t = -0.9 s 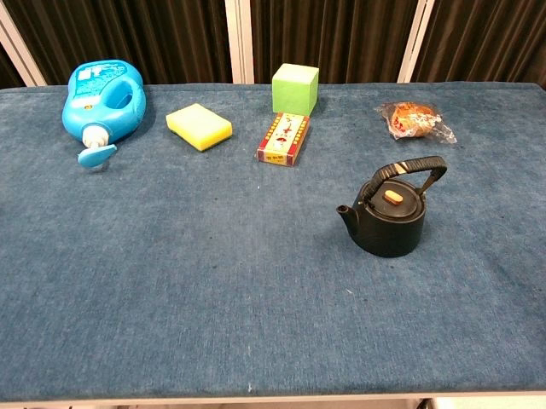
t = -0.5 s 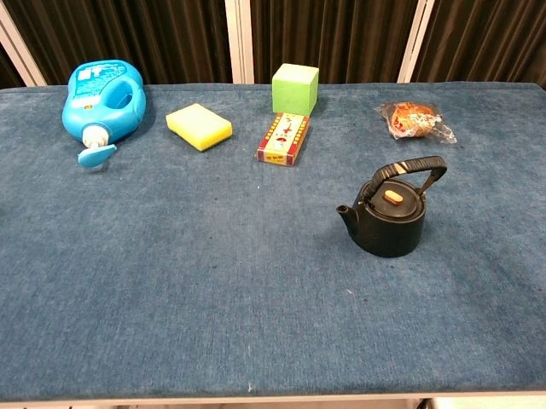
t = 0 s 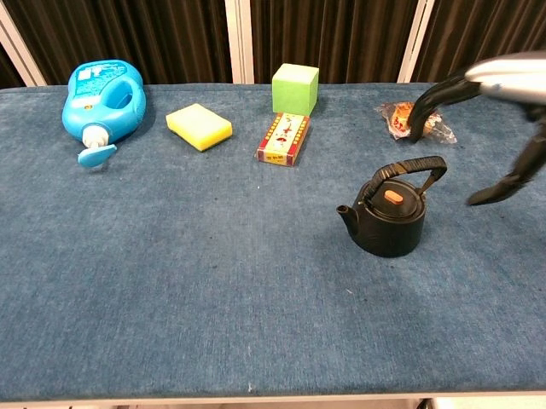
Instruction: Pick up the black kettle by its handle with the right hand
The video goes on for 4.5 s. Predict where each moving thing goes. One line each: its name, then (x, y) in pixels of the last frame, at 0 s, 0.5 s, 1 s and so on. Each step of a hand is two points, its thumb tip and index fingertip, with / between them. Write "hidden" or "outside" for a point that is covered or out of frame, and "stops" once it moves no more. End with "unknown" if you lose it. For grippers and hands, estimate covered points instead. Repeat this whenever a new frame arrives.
black kettle: (391, 210) (391, 210) (391, 210) (391, 210) (391, 213) (392, 212) (401, 196) (409, 173) (414, 157) (410, 150)
five-fingered robot hand: (468, 202)/(413, 141) (439, 216)/(403, 169) (420, 228)/(403, 192) (416, 237)/(416, 203) (412, 239)/(429, 196) (399, 227)/(435, 174) (380, 193)/(435, 150) (388, 142)/(448, 119) (392, 115)/(455, 103) (381, 118)/(440, 103)

